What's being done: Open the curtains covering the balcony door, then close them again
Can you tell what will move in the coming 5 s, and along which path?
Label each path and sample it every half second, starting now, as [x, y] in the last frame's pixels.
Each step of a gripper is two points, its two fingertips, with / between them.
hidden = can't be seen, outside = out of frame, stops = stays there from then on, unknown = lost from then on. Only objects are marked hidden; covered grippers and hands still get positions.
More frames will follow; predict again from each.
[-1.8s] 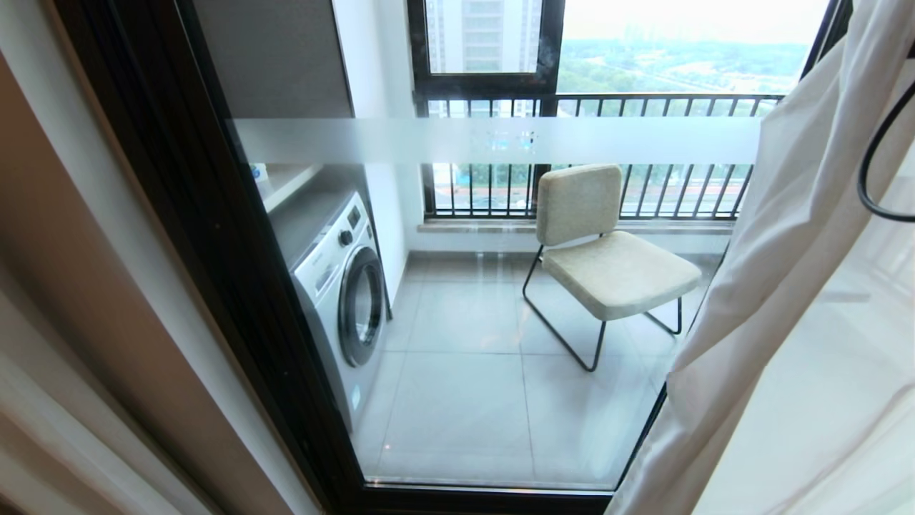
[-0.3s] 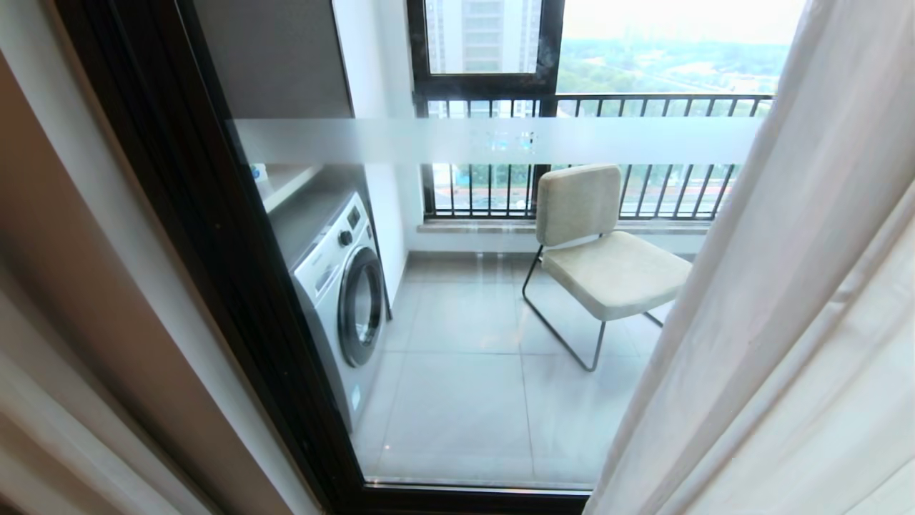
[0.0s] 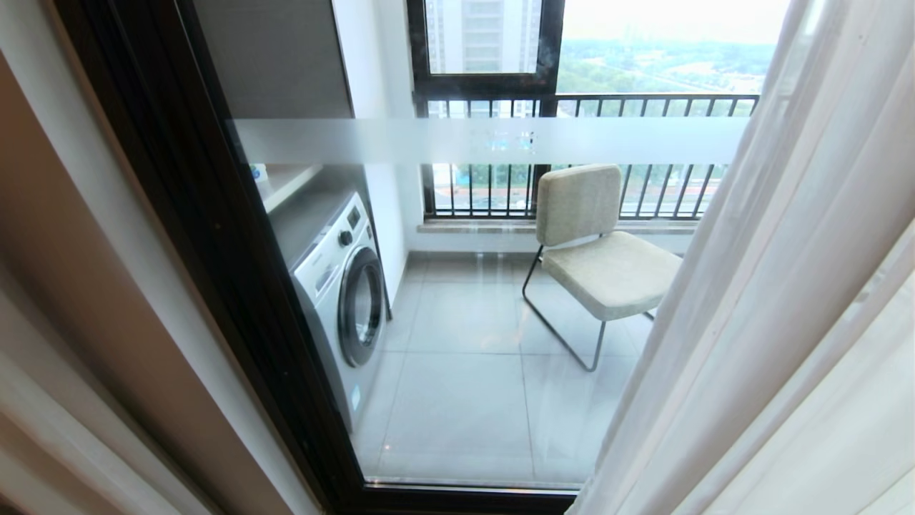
white sheer curtain: [793, 298] [797, 298] [808, 308] [820, 312] [819, 312] [814, 311] stops

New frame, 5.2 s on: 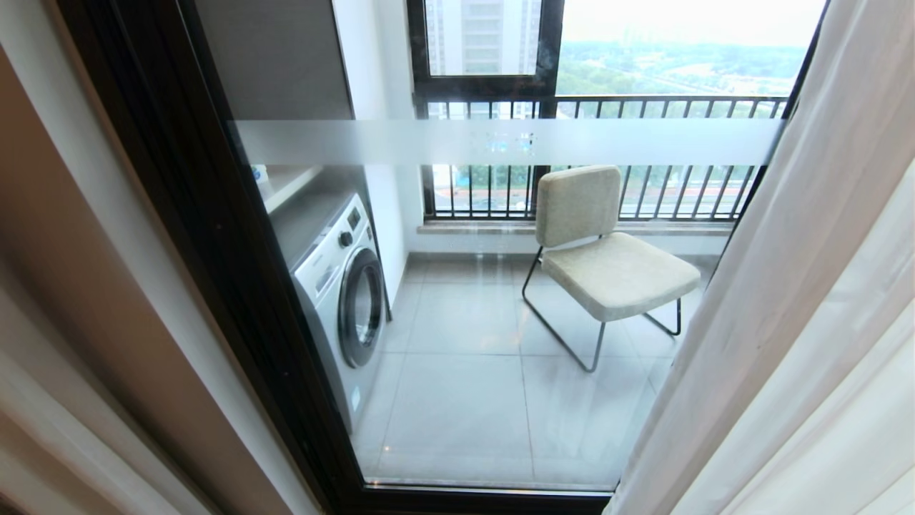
white sheer curtain: [814, 310] [812, 309] [825, 333] [839, 373] [844, 400] stops
white sheer curtain: [64, 426] [65, 426] [75, 406] [86, 379] [92, 364] stops

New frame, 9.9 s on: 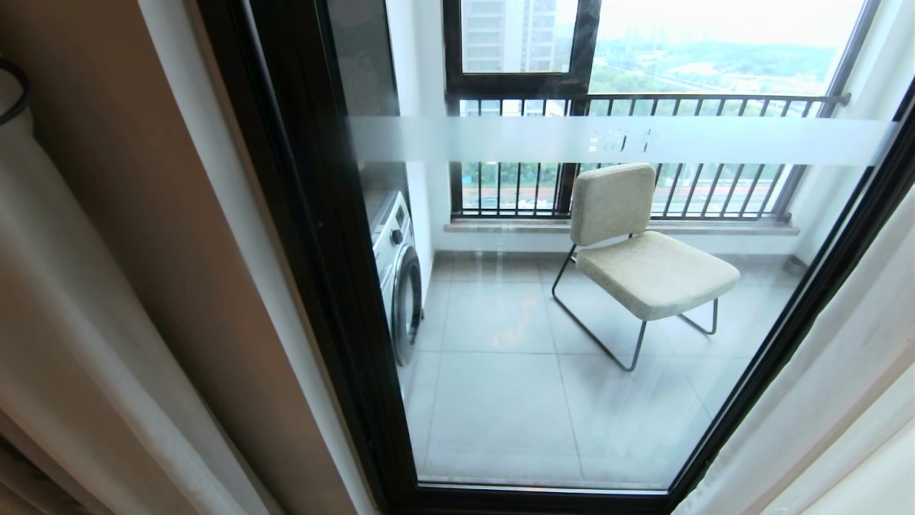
white sheer curtain: [845, 402] [845, 402] [845, 402] [845, 402] [845, 402] [845, 402] [844, 401] [844, 401] [832, 364] [814, 312] [779, 290]
white sheer curtain: [94, 356] [97, 346] [103, 333] [118, 319] [132, 308] [140, 302] [139, 303] [138, 303] [134, 299] stops

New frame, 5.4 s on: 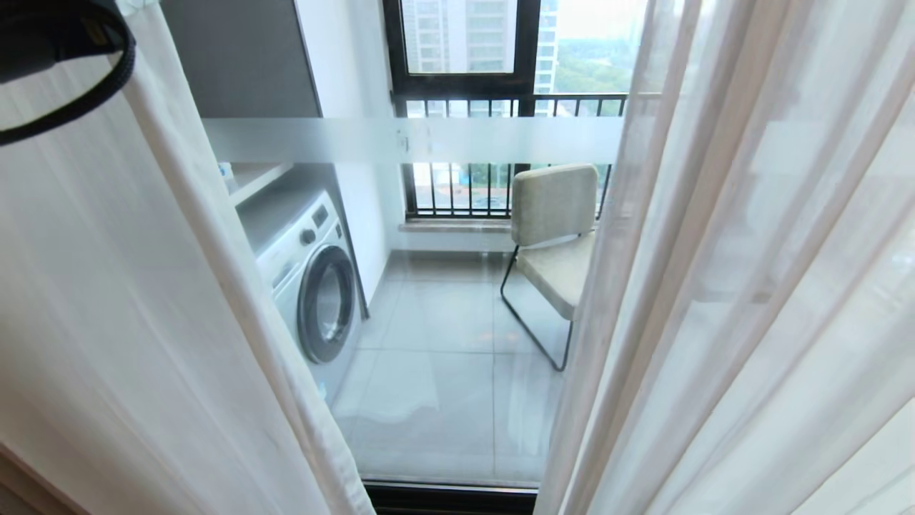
white sheer curtain: [751, 273] [711, 263] [669, 253] [619, 245] [570, 241] [568, 240] [572, 240] [576, 240] [584, 243] [595, 248] [605, 251]
white sheer curtain: [136, 296] [137, 296] [137, 296] [132, 297] [123, 301] [127, 300] [132, 298] [134, 299] [146, 294] [170, 284] [208, 276]

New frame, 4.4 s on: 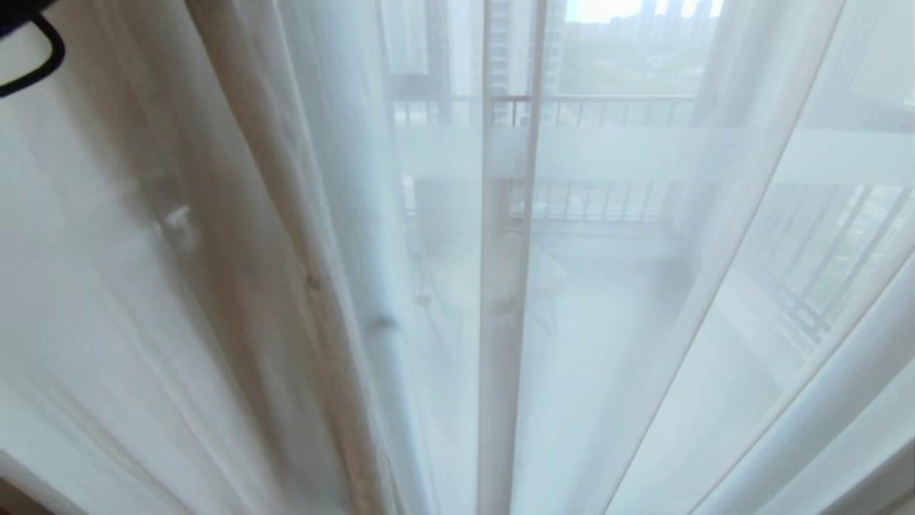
white sheer curtain: [593, 248] [603, 250] [613, 253] [599, 249] [580, 243] [572, 240] [567, 240] [559, 240] [553, 240] stops
white sheer curtain: [163, 286] [201, 277] [238, 269] [200, 279] [145, 298] [130, 302] [126, 305] [118, 312] [113, 319] stops
left gripper: outside outside [465, 1]/[453, 0] outside [183, 11]/[172, 4] [180, 17]/[166, 7] [199, 17]/[161, 6] [185, 19]/[126, 7] [131, 18]/[61, 8] outside outside

